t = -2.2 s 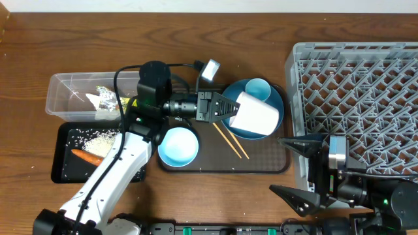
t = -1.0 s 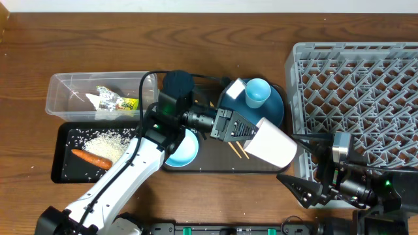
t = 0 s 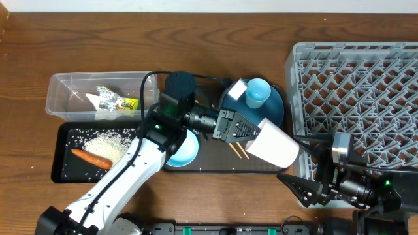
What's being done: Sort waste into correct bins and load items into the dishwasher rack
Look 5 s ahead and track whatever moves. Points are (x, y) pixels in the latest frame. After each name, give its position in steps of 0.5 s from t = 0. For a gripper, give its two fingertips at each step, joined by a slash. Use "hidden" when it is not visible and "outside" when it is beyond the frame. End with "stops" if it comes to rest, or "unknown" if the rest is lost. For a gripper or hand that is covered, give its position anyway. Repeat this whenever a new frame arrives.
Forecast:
pink cup: (272, 144) (272, 144) (276, 146) (276, 143) (275, 137) (279, 117) (291, 79) (318, 60) (344, 73) (340, 83) (336, 90)
robot's left gripper: (264, 135)/(264, 135) (265, 135)/(265, 135) (269, 137)/(269, 137) (268, 138)/(269, 138) (268, 138)/(269, 138) (243, 110)/(244, 110) (240, 114)/(240, 114) (233, 119)/(235, 118) (224, 116)/(234, 115) (220, 117)/(238, 115) (220, 117)/(238, 115)
robot's right gripper: (278, 172)/(289, 138) (279, 171)/(289, 139) (280, 165)/(288, 142) (280, 164)/(288, 142) (282, 155)/(289, 134) (285, 133)/(291, 114) (292, 82)/(298, 75) (319, 63)/(335, 66) (343, 73)/(365, 77) (338, 80)/(359, 84) (334, 85)/(354, 89)

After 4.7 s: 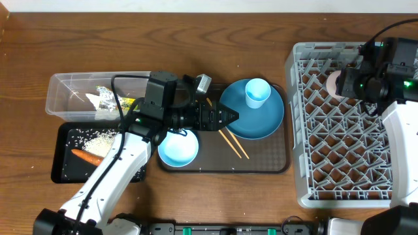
pink cup: (340, 85) (333, 94) (329, 95) stops
light blue cup: (257, 93) (257, 93) (257, 93) (257, 93) (257, 93) (257, 93) (257, 93) (257, 93) (257, 93) (257, 93) (251, 82)
robot's left gripper: (220, 117)/(238, 115) (220, 117)/(238, 115) (220, 117)/(238, 115) (220, 117)/(238, 115) (221, 109)/(238, 107) (216, 111)/(237, 104) (233, 89)/(261, 84) (241, 96)/(266, 93) (234, 99)/(251, 95) (242, 97)/(246, 96) (235, 84)/(236, 83)
robot's right gripper: (338, 81)/(359, 84) (330, 89)/(349, 92) (322, 90)/(354, 96) (326, 82)/(361, 86) (325, 86)/(361, 90) stops

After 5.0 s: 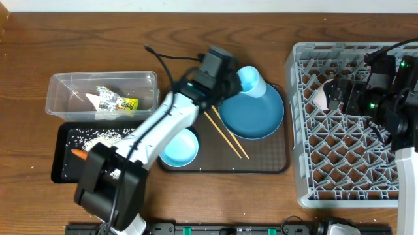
light blue cup: (251, 82) (238, 82) (244, 92) (250, 103) (250, 103) (249, 105) (248, 106) (247, 107) (249, 99) (245, 85) (239, 81)
robot's left gripper: (235, 84)/(236, 83) (221, 84)/(222, 83) (229, 94)/(230, 94) (239, 103)/(240, 103) (231, 104)/(241, 103) (229, 106)/(241, 106) (232, 108)/(244, 108) (233, 112)/(240, 111) (235, 102)/(235, 102) (233, 79)/(234, 79) (232, 83)/(233, 83)
robot's right gripper: (325, 86)/(360, 90) (325, 86)/(360, 90) (325, 86)/(360, 90) (325, 86)/(360, 90) (325, 86)/(360, 90) (325, 86)/(360, 90) (325, 86)/(360, 90) (325, 86)/(360, 90) (325, 86)/(360, 90) (325, 86)/(360, 90) (319, 93)/(353, 99)

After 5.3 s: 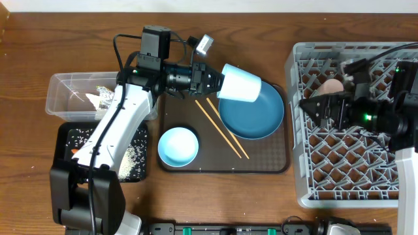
light blue cup: (240, 84) (252, 89) (261, 93) (265, 97) (268, 101) (269, 101) (269, 98) (270, 91) (294, 82) (348, 78) (380, 80)
robot's left gripper: (233, 84)/(233, 84) (247, 87)/(247, 87) (259, 92)/(259, 92) (260, 95)/(260, 95) (265, 100)/(266, 100) (265, 100)/(266, 100) (267, 101)/(267, 101) (256, 91)/(258, 91) (227, 89)/(231, 85) (192, 101)/(215, 92) (188, 101)/(214, 91)
robot's right gripper: (297, 104)/(321, 98) (283, 117)/(296, 95) (275, 124)/(286, 97) (275, 122)/(283, 97) (275, 120)/(280, 98) (276, 116)/(280, 98) (276, 112)/(280, 93) (276, 109)/(281, 90) (284, 89)/(297, 78) (350, 80)/(375, 83) (378, 86)/(402, 94)

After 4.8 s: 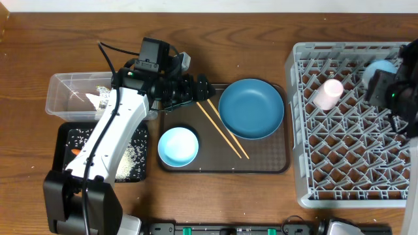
light blue cup: (381, 75) (379, 88) (371, 93) (370, 97) (369, 99) (369, 95) (370, 93) stops
robot's right gripper: (374, 82)/(398, 89) (373, 87)/(396, 95) (369, 89)/(389, 97) (366, 88)/(385, 95) (365, 90)/(384, 97) (369, 84)/(389, 92) (369, 82)/(389, 90) (368, 83)/(388, 90) (373, 83)/(392, 91) (370, 80)/(390, 88) (371, 78)/(390, 86)

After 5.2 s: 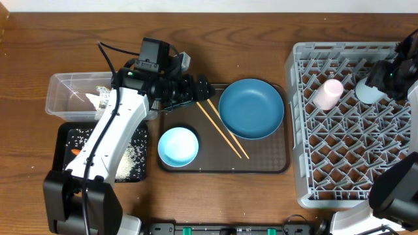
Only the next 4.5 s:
robot's right gripper: (371, 78)/(390, 86) (372, 78)/(391, 86) (372, 78)/(391, 86) (370, 80)/(389, 88) (367, 78)/(393, 89) (357, 75)/(387, 88) (345, 69)/(371, 83) stops

